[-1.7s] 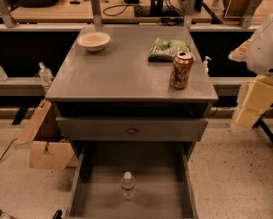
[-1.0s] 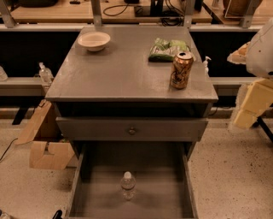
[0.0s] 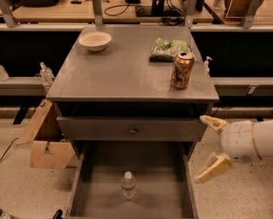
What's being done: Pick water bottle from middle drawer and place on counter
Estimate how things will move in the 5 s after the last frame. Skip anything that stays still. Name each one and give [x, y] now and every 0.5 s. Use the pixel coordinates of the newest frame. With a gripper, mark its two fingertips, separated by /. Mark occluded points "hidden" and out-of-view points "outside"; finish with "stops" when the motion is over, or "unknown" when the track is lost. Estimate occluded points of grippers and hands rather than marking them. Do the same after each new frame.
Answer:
clear plastic water bottle: [128, 186] [128, 186] [128, 186] [128, 186] [128, 186] [128, 186] [128, 186] [125, 187] [123, 177] [127, 156] [127, 113]
white gripper with yellow fingers: [200, 118]/[196, 180] [192, 120]/[187, 182] [184, 122]/[177, 183] [166, 137]/[158, 194] [149, 150]/[142, 204] [139, 157]/[132, 203] [129, 163]/[123, 202] [119, 174]/[116, 194] [117, 163]/[114, 180] [119, 139]/[115, 157] [118, 97]/[113, 113]

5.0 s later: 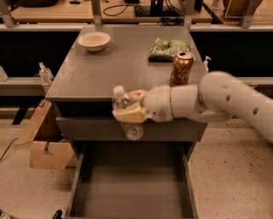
clear plastic water bottle: [127, 113] [119, 73] [105, 56] [91, 54] [82, 60] [80, 59] [82, 55] [85, 44] [87, 43] [87, 47] [86, 50]
white gripper with yellow fingers: [118, 97]/[113, 113] [111, 57]/[103, 70] [98, 40]/[88, 50] [84, 39]/[74, 47] [77, 44]/[67, 52] [76, 44]/[65, 52] [77, 40]/[66, 48] [80, 31]/[69, 37] [83, 30]/[71, 36] [84, 35]/[72, 41] [83, 38]/[71, 44]

